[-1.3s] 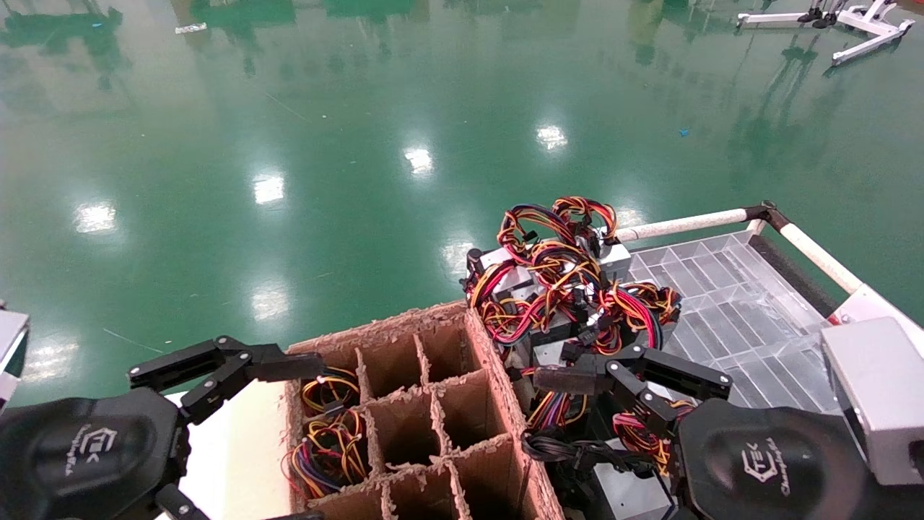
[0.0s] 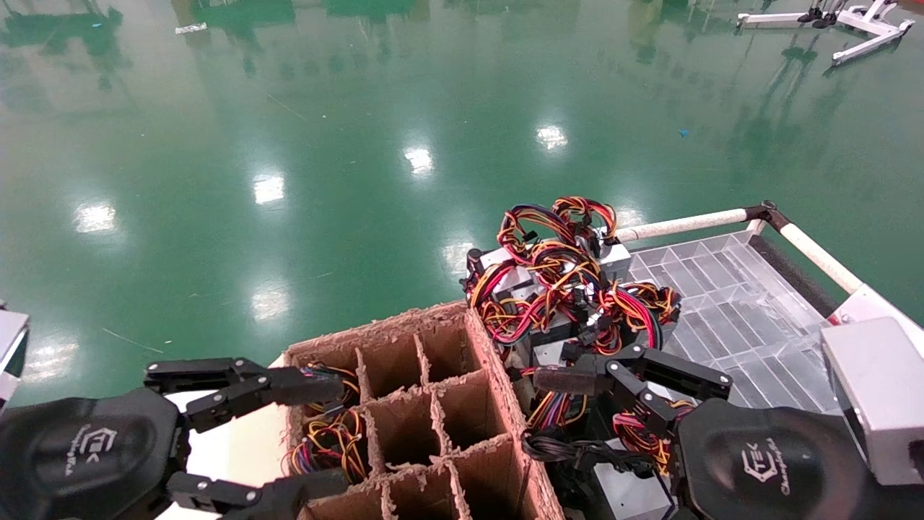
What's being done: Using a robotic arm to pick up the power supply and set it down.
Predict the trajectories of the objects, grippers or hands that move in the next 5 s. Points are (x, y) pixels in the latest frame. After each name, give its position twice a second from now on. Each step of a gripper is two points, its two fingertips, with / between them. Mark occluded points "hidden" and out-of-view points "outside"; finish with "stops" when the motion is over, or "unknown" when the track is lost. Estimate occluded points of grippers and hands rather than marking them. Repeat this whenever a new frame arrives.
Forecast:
gray power supply with multicolored cables: (335, 462) (335, 462) (335, 462) (335, 462) (335, 462) (335, 462) (336, 465) (336, 445) (393, 361) (567, 258) (772, 196)
robot's left gripper: (337, 479)/(338, 378) (348, 442)/(348, 405) (350, 427)/(350, 418) (350, 427)/(350, 419) (349, 433)/(349, 413) (343, 463)/(343, 389) (327, 498)/(331, 367) (317, 515)/(323, 359) stops
robot's right gripper: outside/(546, 404) outside/(526, 405) (404, 505)/(424, 413) outside/(329, 438) outside/(313, 444) (301, 509)/(321, 451) (319, 483)/(329, 458) (338, 423)/(341, 417) (412, 271)/(414, 268) (641, 89)/(643, 86) (853, 79)/(855, 76)

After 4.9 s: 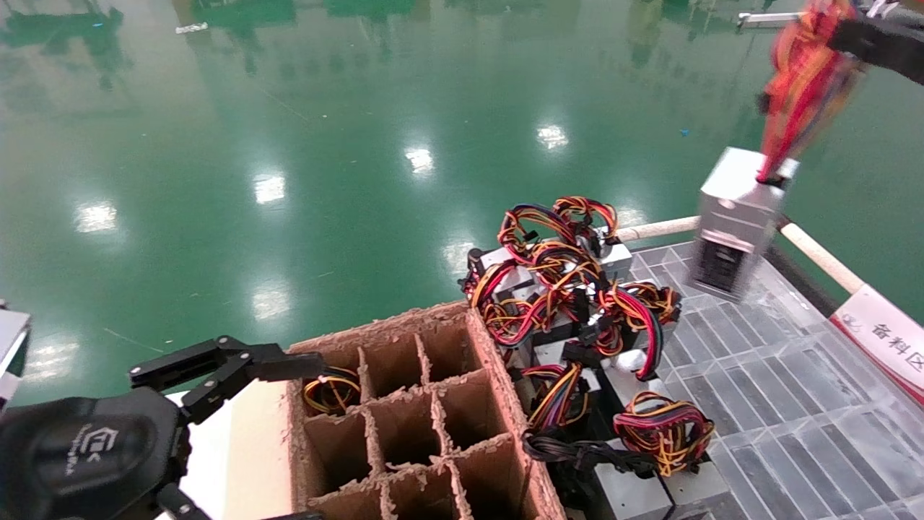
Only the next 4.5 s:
gray power supply with multicolored cables: (761, 173) (819, 286) (724, 324) (700, 342) (720, 366) (728, 378) (708, 369) (696, 364) stops
robot's right gripper: (829, 60)/(832, 57) (854, 182)/(857, 180) (760, 249)/(761, 246) (743, 275)/(745, 272) (803, 310)/(804, 308) (807, 323)/(809, 321) (792, 319)/(795, 315) (767, 315)/(777, 297) (697, 335)/(714, 292) (647, 364)/(663, 301)

